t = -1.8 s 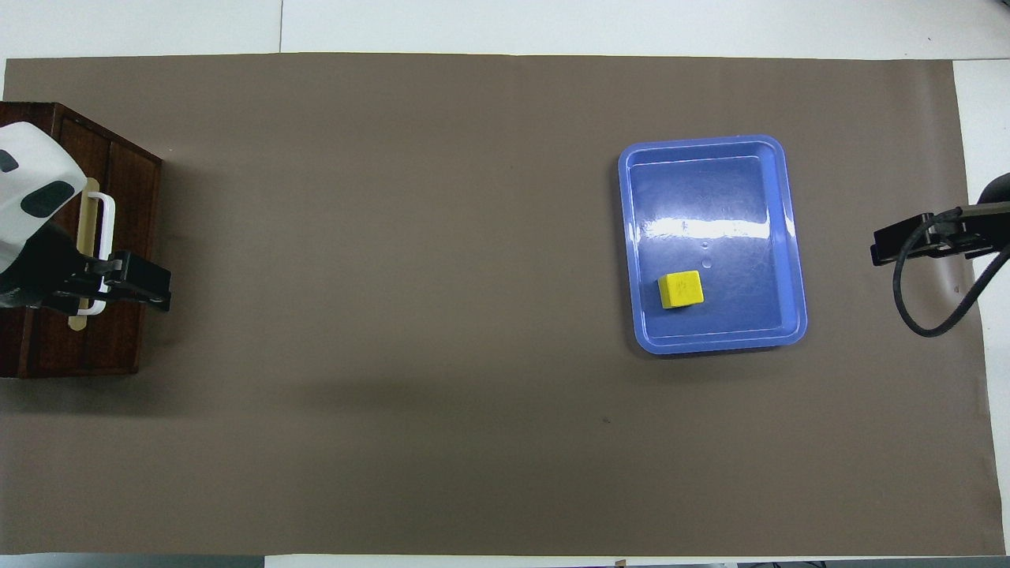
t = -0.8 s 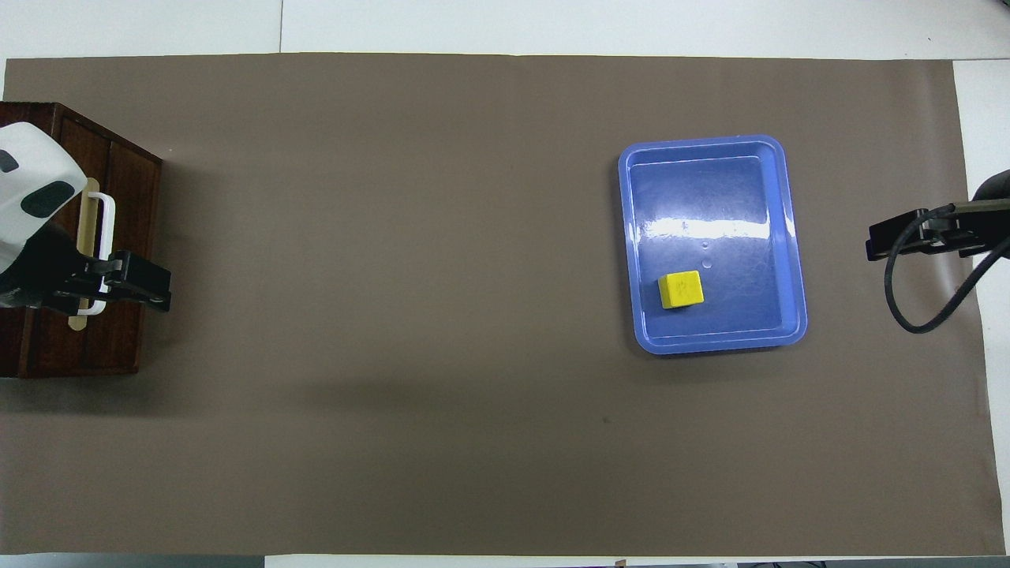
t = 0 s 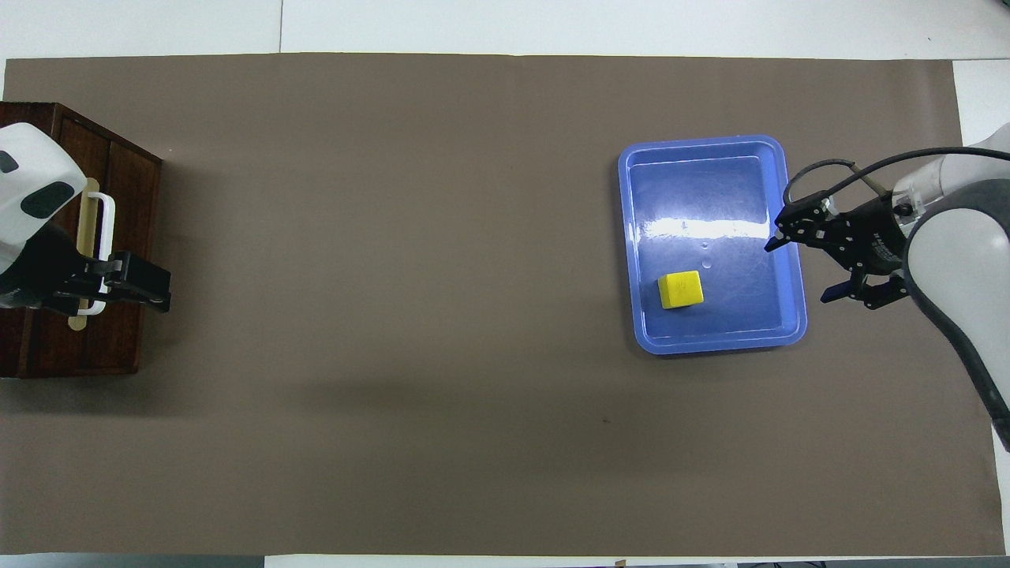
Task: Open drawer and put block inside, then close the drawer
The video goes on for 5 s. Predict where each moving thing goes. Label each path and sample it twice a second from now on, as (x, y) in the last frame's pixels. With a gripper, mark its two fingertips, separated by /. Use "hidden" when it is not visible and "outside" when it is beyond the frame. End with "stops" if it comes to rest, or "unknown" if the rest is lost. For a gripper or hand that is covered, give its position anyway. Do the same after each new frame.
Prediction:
yellow block: (680, 289) (680, 289) (680, 289) (680, 289) (680, 289) (679, 286) (675, 282) (672, 270) (628, 229) (535, 222) (470, 237)
robot's right gripper: (824, 292)/(770, 246) (754, 300)/(726, 244) (711, 303)/(693, 249) (704, 300)/(686, 247) (696, 301)/(679, 248) (694, 302)/(678, 248) (682, 295)/(673, 264) (682, 284)/(672, 253) (645, 241)/(636, 206) (544, 241)/(538, 201) (454, 257)/(451, 215)

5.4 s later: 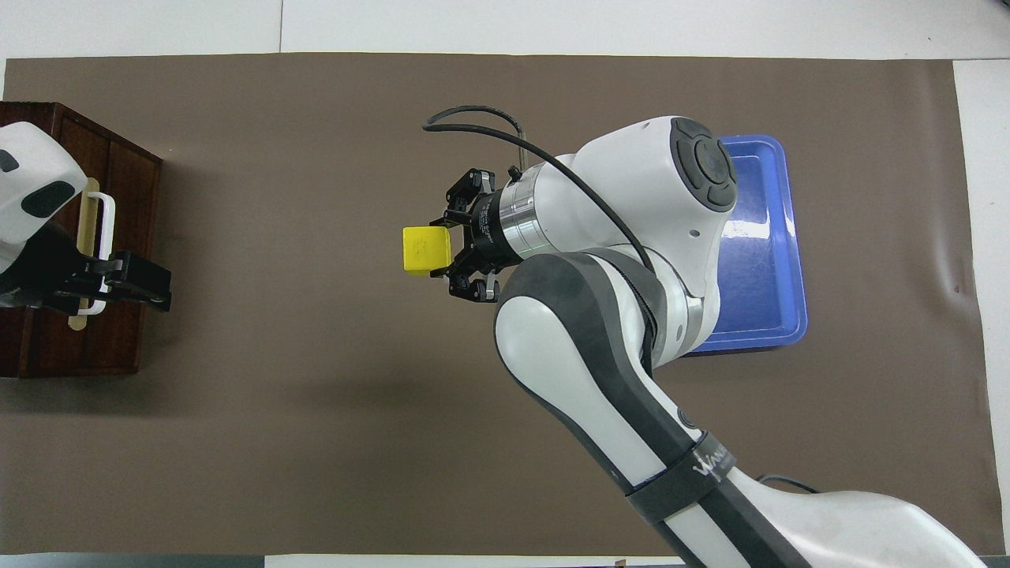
yellow block: (426, 249) (426, 251) (420, 257) (420, 260) (421, 259) (423, 254) (438, 246) (449, 242) stops
wooden drawer with white handle: (28, 243) (28, 243) (28, 243) (28, 243) (28, 243) (28, 243) (78, 243) (117, 243) stops
robot's left gripper: (158, 301)/(71, 306) (166, 289)/(77, 303) (227, 242)/(162, 297) (187, 249)/(106, 256) (170, 233)/(95, 220) (156, 238)/(82, 227) (229, 237)/(160, 230) (267, 236)/(201, 230) (261, 225)/(192, 227) (284, 198)/(235, 249) (358, 204)/(353, 273)
robot's right gripper: (436, 270)/(435, 228) (436, 272)/(436, 230) (430, 277)/(429, 235) (431, 282)/(429, 240) (431, 281)/(430, 239) (433, 276)/(432, 234) (448, 268)/(448, 227) stops

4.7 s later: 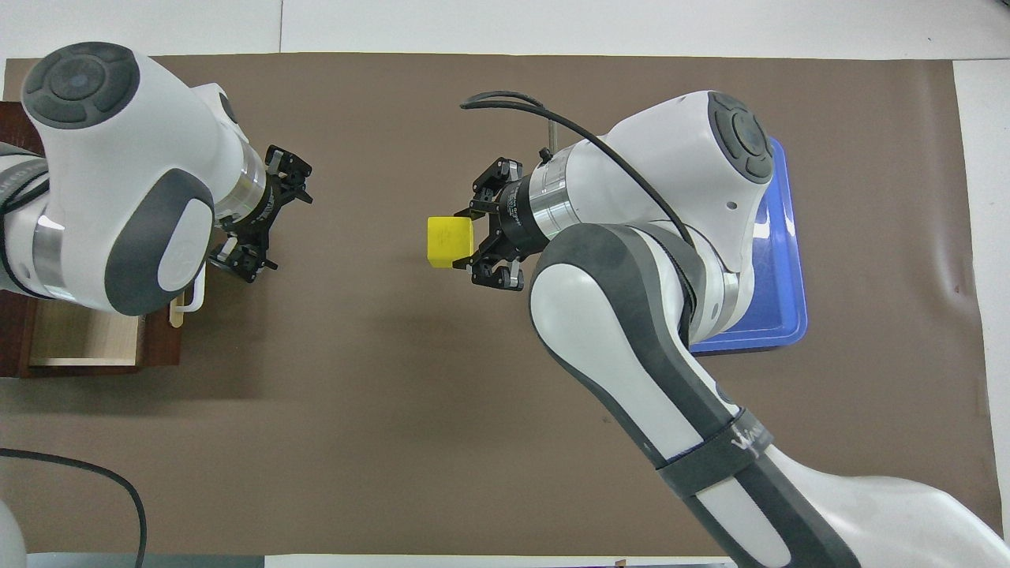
yellow block: (450, 240) (444, 243) (442, 245) (442, 246) (431, 243) (313, 221) (127, 208) (88, 240) (103, 273) (108, 285) (110, 286)
robot's left gripper: (298, 198)/(265, 258) (396, 216)/(393, 285) (422, 220)/(420, 292) (425, 230)/(426, 272) (425, 229)/(425, 271) (324, 198)/(323, 241) (90, 185)/(89, 229) (78, 223)/(77, 264) (92, 260)/(90, 299) (95, 262)/(93, 309) (101, 213)/(99, 284)
robot's right gripper: (459, 261)/(459, 220) (451, 265)/(450, 223) (449, 266)/(449, 224) (449, 270)/(448, 228) (449, 275)/(448, 221) (452, 279)/(451, 206) (494, 255)/(494, 182) (588, 239)/(573, 168) (727, 249)/(677, 196) (898, 238)/(823, 226) (997, 277)/(908, 282)

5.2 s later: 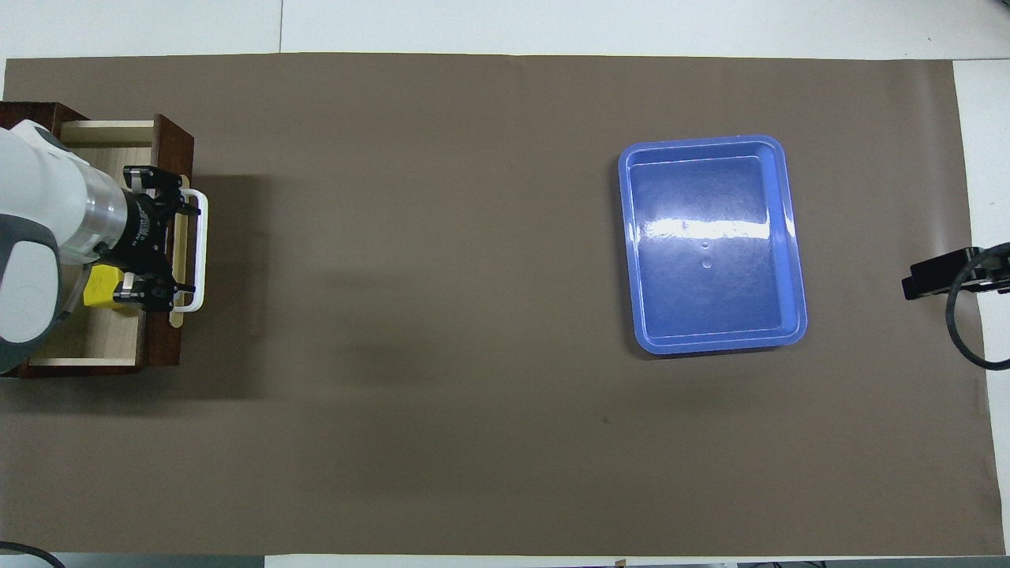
wooden drawer with white handle: (115, 243) (115, 243) (91, 243) (54, 243) (36, 243) stops
robot's left gripper: (185, 212)/(181, 283) (169, 219)/(166, 287) (141, 214)/(139, 281) (82, 213)/(78, 281) (58, 217)/(54, 285) (52, 217)/(45, 285) (121, 231)/(77, 294) (149, 273)/(69, 295) (148, 271)/(66, 273) (152, 279)/(71, 275) (143, 278)/(59, 272)
robot's right gripper: (998, 282)/(911, 288) (998, 287)/(912, 292) outside/(922, 284) (1008, 265)/(920, 272) (999, 261)/(912, 267) (996, 258)/(909, 264) stops

